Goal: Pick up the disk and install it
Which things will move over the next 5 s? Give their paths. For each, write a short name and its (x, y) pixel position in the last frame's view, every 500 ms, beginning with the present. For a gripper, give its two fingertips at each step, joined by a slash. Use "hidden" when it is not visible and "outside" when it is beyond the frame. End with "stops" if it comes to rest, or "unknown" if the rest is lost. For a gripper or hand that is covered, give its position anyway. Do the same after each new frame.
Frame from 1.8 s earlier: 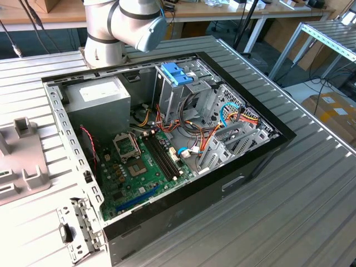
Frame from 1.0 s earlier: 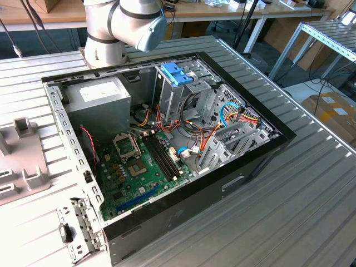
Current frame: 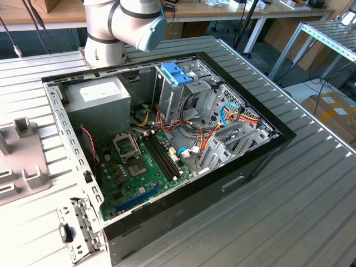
hard disk in blue caddy: hidden hidden hidden hidden (1, 78) (1, 75) (1, 70) (1, 66) (1, 63) (2, 60) (2, 57)

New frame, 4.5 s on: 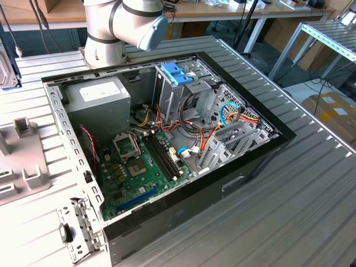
hard disk in blue caddy: (2, 60) (2, 57) (2, 55) (2, 52) (2, 49) (2, 47) (2, 45) stops

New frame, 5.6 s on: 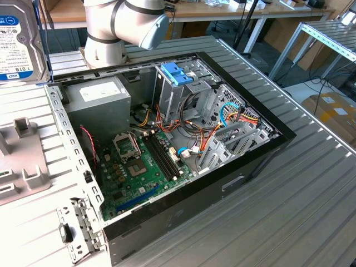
hard disk in blue caddy: (4, 42) (7, 42) (10, 42) (13, 42) (16, 41) (20, 41) (23, 41) (27, 41) (30, 40) (33, 40) (37, 40)
gripper: outside outside outside outside outside outside outside/(1, 39) (1, 27)/(4, 39) (5, 27)/(9, 38) (10, 27)/(13, 38) (13, 26)/(16, 38)

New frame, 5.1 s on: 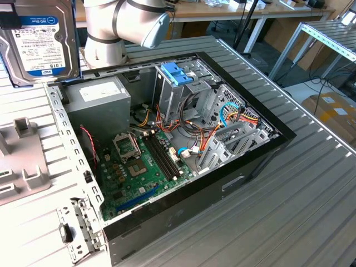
hard disk in blue caddy: (37, 40) (41, 40) (45, 40) (48, 39) (51, 39) (54, 39) (57, 39) (60, 39) (63, 38) (78, 37) (87, 37)
gripper: (14, 26)/(17, 38) (18, 26)/(22, 37) (22, 26)/(26, 37) (25, 26)/(29, 37) (29, 25)/(33, 36) (32, 25)/(37, 36) (36, 25)/(40, 36) (39, 25)/(44, 35) (42, 25)/(47, 35) (66, 23)/(72, 33) (70, 23)/(75, 33)

